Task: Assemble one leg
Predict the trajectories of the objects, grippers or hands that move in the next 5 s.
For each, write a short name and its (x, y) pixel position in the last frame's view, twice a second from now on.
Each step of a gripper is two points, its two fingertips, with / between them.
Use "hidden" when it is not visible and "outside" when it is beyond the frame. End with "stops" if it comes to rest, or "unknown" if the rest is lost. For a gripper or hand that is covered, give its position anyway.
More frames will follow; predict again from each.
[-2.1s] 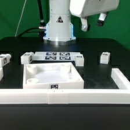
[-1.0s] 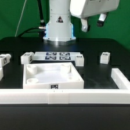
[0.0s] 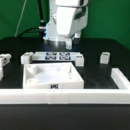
white square tabletop: (52, 76) (52, 76) (52, 76) (52, 76) (52, 76) (51, 77) (52, 77) (67, 78) (87, 79) (92, 80) (92, 80)
gripper: (70, 48)/(76, 43) (61, 53)/(61, 47) (60, 53)/(59, 47) (53, 67)/(51, 59) (52, 69)/(50, 61) (51, 66)/(51, 64) (51, 65)/(51, 65) (66, 65)/(66, 65) (88, 67)/(87, 66) (89, 68)/(89, 67) (90, 71)/(88, 64)

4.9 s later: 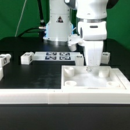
gripper: (90, 70)/(88, 65) (90, 71)/(88, 63) (94, 54)/(95, 48) (92, 55)/(95, 49) (93, 52)/(107, 49) (93, 51)/(110, 49) (98, 50)/(115, 51) (95, 51)/(113, 52) (95, 52)/(111, 52) (97, 53)/(114, 53) (97, 56)/(113, 57)

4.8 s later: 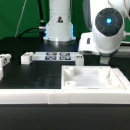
white table leg with tags: (105, 58) (105, 58) (105, 58) (104, 52) (104, 44) (101, 42) (98, 42) (100, 42) (102, 44) (102, 47) (103, 49)
gripper: (97, 55)/(113, 56) (97, 56)/(113, 58) (101, 57)/(108, 57) (100, 54)/(108, 55) (101, 39)/(109, 40) (101, 42)/(109, 42) (92, 37)/(101, 36) (95, 39)/(104, 38) (96, 42)/(105, 41) (96, 44)/(105, 43) (97, 46)/(107, 45)

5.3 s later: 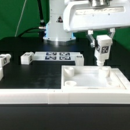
white table leg with tags: (103, 50) (110, 57) (114, 66) (116, 67) (116, 70) (116, 72) stops
gripper: (97, 46)/(106, 45) (106, 53)/(115, 52) (107, 62)/(117, 60) (109, 63)/(120, 61) (109, 65)/(119, 64) (109, 69)/(119, 67) (104, 69)/(124, 67) (103, 68)/(126, 65) (107, 58)/(129, 55) (103, 64)/(126, 59) (107, 63)/(125, 58)

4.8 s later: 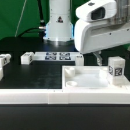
gripper: (104, 63)/(126, 57) (110, 62)/(121, 60) (110, 62)/(121, 60) (113, 61)/(125, 62) (118, 60)/(128, 62) (111, 62)/outside (106, 64)/outside (109, 68)/(129, 63) (114, 67)/(123, 64) (112, 67)/(123, 66) (110, 66)/(121, 67)

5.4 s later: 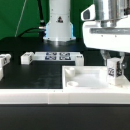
gripper: (112, 65)/(121, 67) (110, 65)/(123, 67) (106, 66)/outside (106, 70)/(129, 66) (112, 69)/(123, 67) (110, 69)/(122, 68) (110, 68)/(120, 70) (111, 67)/(118, 71) (112, 66)/(120, 71) (106, 66)/(129, 71) (105, 68)/outside

